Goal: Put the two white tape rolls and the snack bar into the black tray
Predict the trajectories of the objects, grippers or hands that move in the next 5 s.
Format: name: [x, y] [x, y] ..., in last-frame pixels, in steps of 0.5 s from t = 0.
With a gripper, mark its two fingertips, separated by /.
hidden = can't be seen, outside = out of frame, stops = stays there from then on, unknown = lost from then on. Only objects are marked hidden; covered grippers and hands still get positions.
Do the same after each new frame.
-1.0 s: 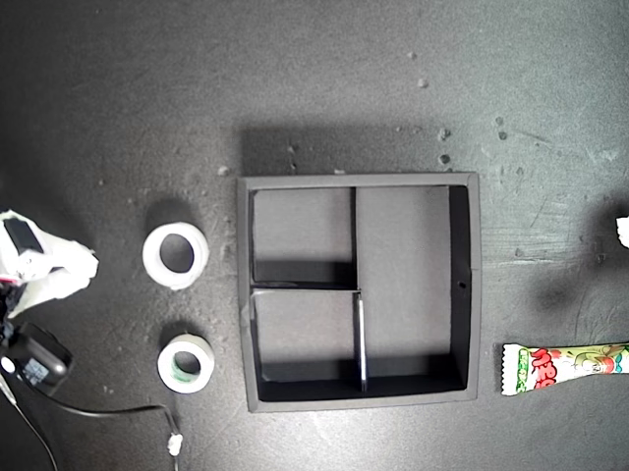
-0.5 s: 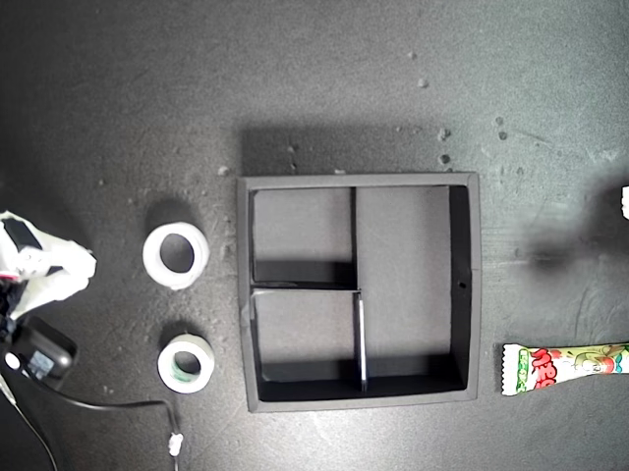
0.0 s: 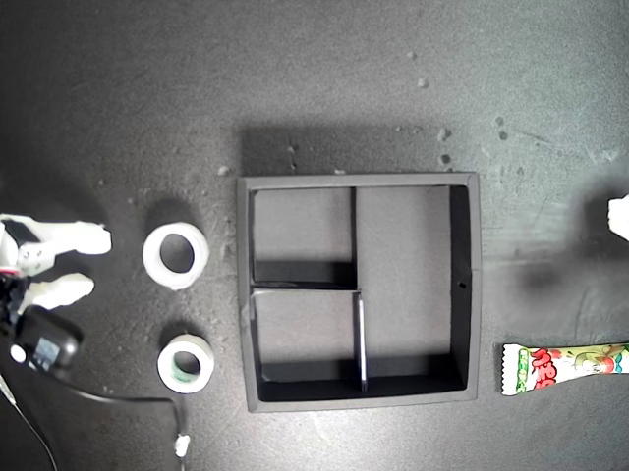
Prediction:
white tape roll: [176, 255] [176, 255] [176, 255] [176, 255] [172, 250] [173, 251] [252, 260] [305, 252] [298, 243] [295, 241] [267, 238]
green wrapped snack bar: [602, 360] [602, 360] [602, 360] [602, 360] [602, 360] [602, 360] [602, 360] [602, 360] [602, 360] [600, 355] [579, 289]
black divided tray: [361, 290] [361, 290] [361, 290] [361, 290] [361, 290] [362, 289] [362, 289] [362, 289] [362, 289] [362, 289] [333, 289]
robot's left gripper: [95, 274]/[104, 252] [112, 292]/[115, 286] [134, 289]/[153, 272] [145, 282]/[167, 266] [157, 264]/[162, 260] [162, 262]/[164, 260] [230, 279]/[233, 277] [290, 278]/[293, 276] [276, 271]/[299, 253] [215, 315]/[241, 290] [130, 415]/[153, 397]
robot's right gripper: [611, 228]/[611, 228] [576, 261]/[576, 261] [574, 237]/[574, 237] [571, 259]/[571, 249] [614, 298]/outside [582, 373]/[582, 348] [571, 436]/[561, 379] [606, 411]/[608, 360] [600, 404]/[600, 355] [594, 375]/[594, 372] [546, 308]/[548, 305]

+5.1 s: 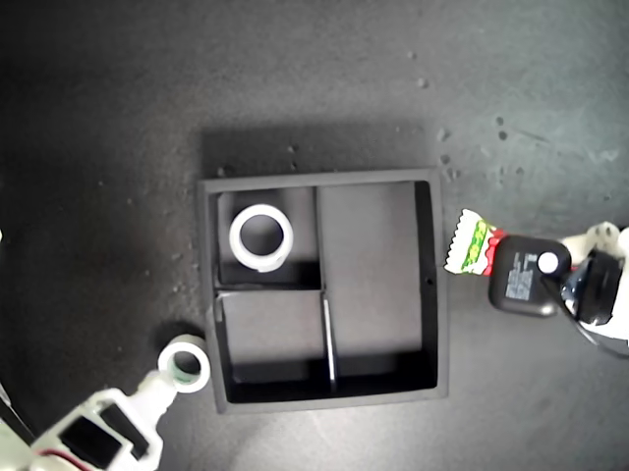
white tape roll with green core: [186, 363] [186, 363] [183, 362] [175, 365] [173, 363] [183, 343] [222, 338] [261, 332] [270, 333] [274, 337] [274, 338]
green wrapped snack bar: [574, 273] [519, 231] [439, 235] [377, 254] [369, 271] [360, 268] stops
robot's left gripper: [124, 410]/[147, 391] [130, 407]/[152, 389] [160, 399]/[180, 380] [162, 398]/[179, 380] [162, 371]/[164, 368] [170, 357]/[173, 354] [254, 370]/[257, 368] [239, 379]/[264, 357] [134, 311]/[135, 310] [78, 246]/[78, 246] [97, 252]/[97, 252]
robot's right gripper: [549, 283]/[550, 279] [518, 206]/[517, 202] [404, 255]/[402, 254] [372, 278]/[369, 278] [383, 295]/[356, 293] [449, 246]/[448, 245] [627, 238]/[627, 238] outside [621, 253]/[621, 253] [611, 229]/[611, 229] [622, 243]/[622, 243]

